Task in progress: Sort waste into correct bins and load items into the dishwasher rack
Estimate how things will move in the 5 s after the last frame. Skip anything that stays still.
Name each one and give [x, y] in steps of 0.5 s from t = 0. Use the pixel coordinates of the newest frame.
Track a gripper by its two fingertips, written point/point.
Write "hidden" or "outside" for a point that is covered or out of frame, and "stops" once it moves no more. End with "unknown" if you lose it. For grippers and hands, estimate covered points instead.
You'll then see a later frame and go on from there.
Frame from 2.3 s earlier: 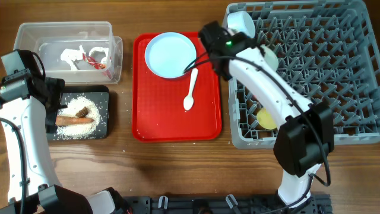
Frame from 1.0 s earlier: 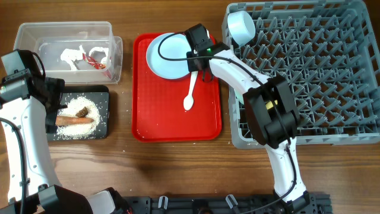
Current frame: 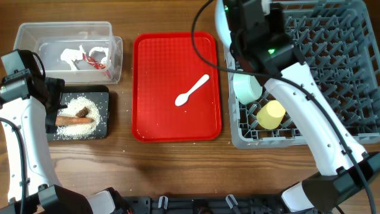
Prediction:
light blue plate: [229, 23] [274, 48] [282, 55] stops
robot's right gripper: [274, 7]/[275, 7] [313, 24]/[313, 24] [269, 40]/[288, 27] [178, 53]/[191, 38] [172, 93]/[192, 100] [176, 99]/[189, 104] [185, 98]/[191, 100] [181, 98]/[195, 102] [182, 95]/[196, 97] [187, 103]/[198, 104] [187, 103]/[195, 104]

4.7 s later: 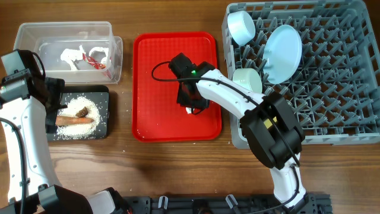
white plastic spoon: [195, 96] [194, 90] [231, 91] [268, 92] [305, 93] [305, 105] [306, 106] hidden [306, 106] stops
robot's right gripper: [188, 103]/[195, 104] [185, 96]/[193, 96] [257, 65]/[265, 69] [300, 74]/[305, 82] [293, 87]/[297, 95] [292, 85]/[297, 97] [237, 85]/[258, 87] [264, 88]/[300, 85] [271, 105]/[305, 101] [266, 111]/[298, 106] [265, 111]/[298, 106]

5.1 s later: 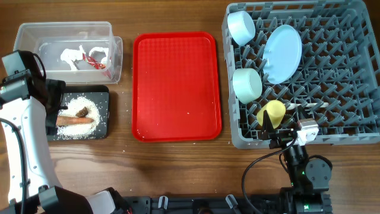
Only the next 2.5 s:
robot's left gripper: [50, 127]/[57, 95] [68, 92]/[92, 75] [79, 108]/[109, 102] [89, 116]/[117, 111] stops

